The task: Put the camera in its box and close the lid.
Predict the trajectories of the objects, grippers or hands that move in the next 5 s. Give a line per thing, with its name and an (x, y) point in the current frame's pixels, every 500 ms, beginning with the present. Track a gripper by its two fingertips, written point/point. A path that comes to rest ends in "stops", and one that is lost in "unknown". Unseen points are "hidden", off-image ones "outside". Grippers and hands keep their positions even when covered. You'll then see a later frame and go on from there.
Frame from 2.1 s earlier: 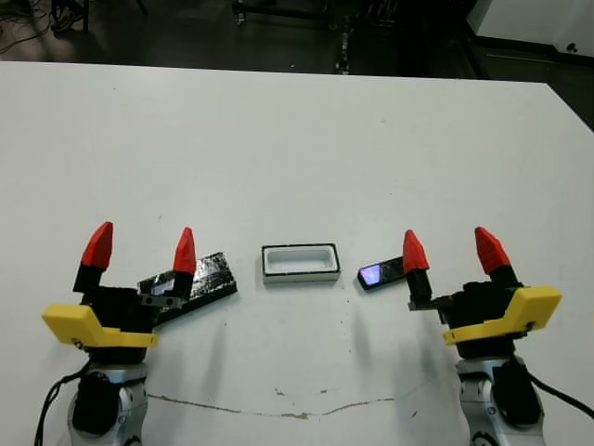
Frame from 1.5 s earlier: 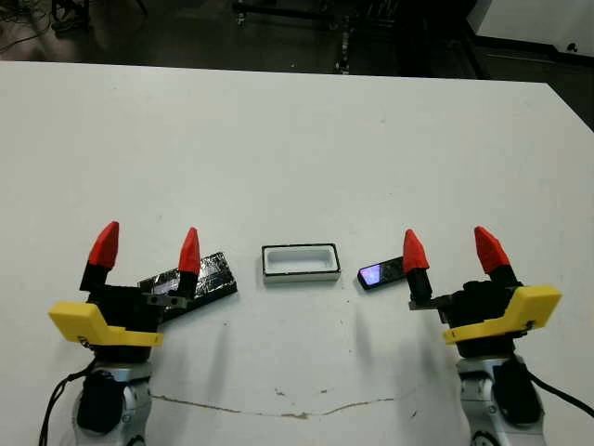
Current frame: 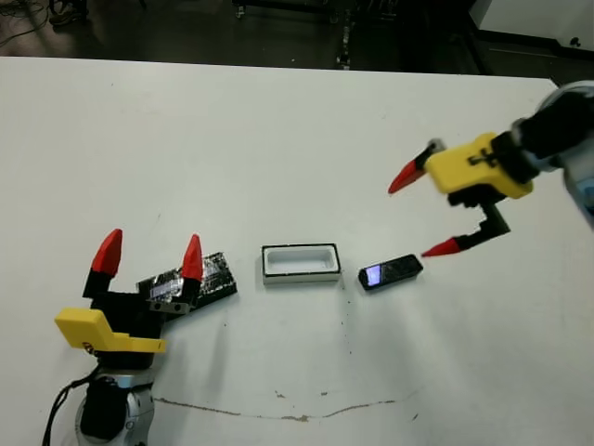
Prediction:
small black camera: (390, 272) (390, 272) (390, 272) (390, 272) (389, 271) (387, 267) (384, 262) (368, 202) (348, 189) (324, 208) (304, 227)
right gripper: (421, 255)/(389, 192) (418, 278)/(380, 224) (406, 292)/(372, 241) (400, 300)/(368, 250) (394, 300)/(367, 256) (384, 287)/(366, 255) (374, 273)/(366, 254) (354, 210)/(357, 185) (332, 196)/(339, 170) (308, 215)/(313, 190) (288, 234)/(292, 209)

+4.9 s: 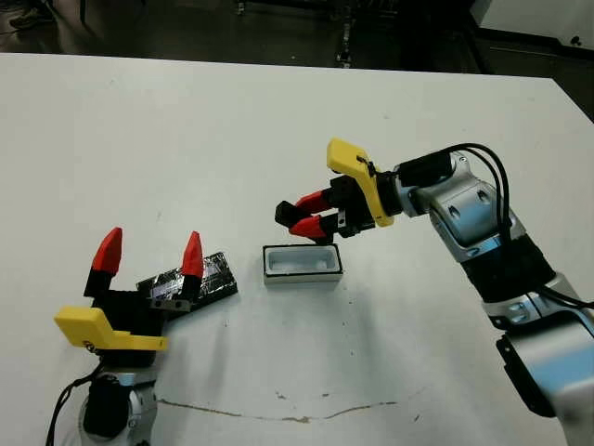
small black camera: (304, 223) (301, 241) (302, 249) (303, 250) (303, 251) (304, 252) (303, 252) (302, 254) (302, 260) stops
right gripper: (289, 230)/(293, 206) (285, 247)/(289, 222) (286, 257)/(289, 233) (287, 259)/(290, 235) (288, 261)/(290, 238) (290, 263)/(291, 240) (292, 264)/(293, 241) (295, 268)/(295, 241) (301, 278)/(298, 234) (317, 244)/(328, 192) (364, 204)/(392, 164)

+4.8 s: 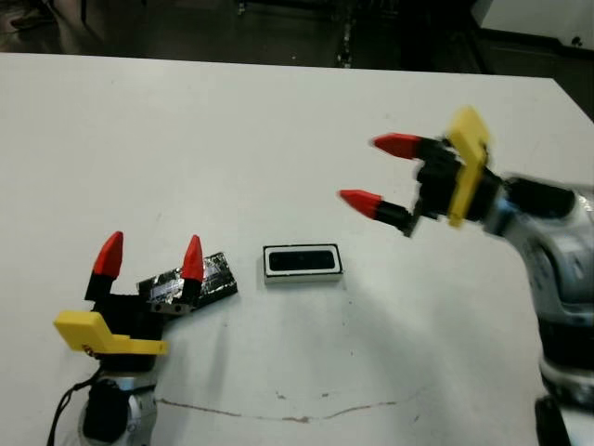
left gripper: (120, 231)/(196, 235) (116, 214)/(194, 232) (116, 194)/(191, 231) (137, 172)/(187, 240) (157, 195)/(196, 259) (178, 219)/(205, 279) (192, 238)/(212, 295) (184, 241)/(206, 297) (180, 250)/(200, 304) (177, 258)/(196, 311) (175, 260)/(195, 308)
right gripper: (339, 192)/(371, 141) (402, 222)/(424, 199) (452, 247)/(465, 245) (453, 249)/(458, 248) (451, 252)/(457, 250) (450, 254)/(455, 253) stops

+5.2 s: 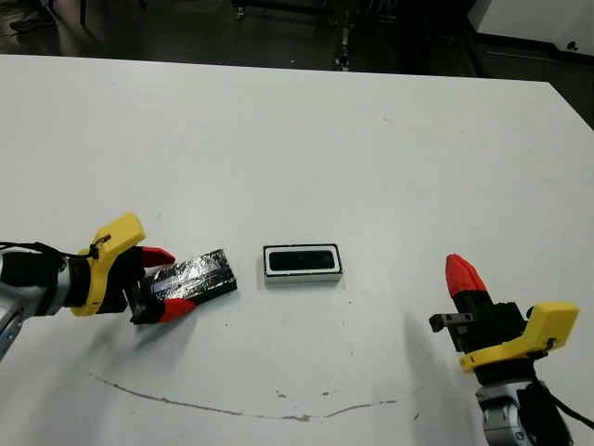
glossy black box lid: (187, 284) (189, 288) (200, 278) (224, 247) (253, 246) (265, 253) (277, 255) (290, 256) (303, 258) (311, 259) (315, 260)
left gripper: (175, 259)/(195, 305) (177, 269)/(194, 310) (188, 262)/(203, 300) (211, 233)/(228, 268) (240, 231)/(256, 267) (252, 239)/(265, 276) (264, 240)/(275, 278) (278, 240)/(288, 279) (291, 240)/(301, 280) (303, 241)/(312, 282) (312, 242)/(321, 284)

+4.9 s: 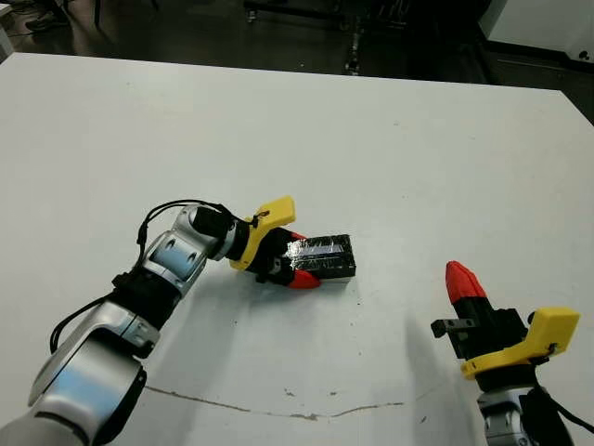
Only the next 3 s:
glossy black box lid: (315, 259) (315, 264) (313, 264) (307, 263) (303, 263) stops
left gripper: (310, 242)/(320, 283) (321, 242)/(326, 285) (319, 232)/(325, 287) (298, 237)/(306, 291) (224, 254)/(233, 309) (161, 211)/(204, 246) (144, 208)/(185, 221)
right gripper: (449, 262)/(455, 261) (449, 262)/(455, 261) (448, 262)/(454, 260) (447, 263)/(453, 261) (445, 263)/(451, 261) (443, 261)/(449, 259) (449, 249)/(454, 247)

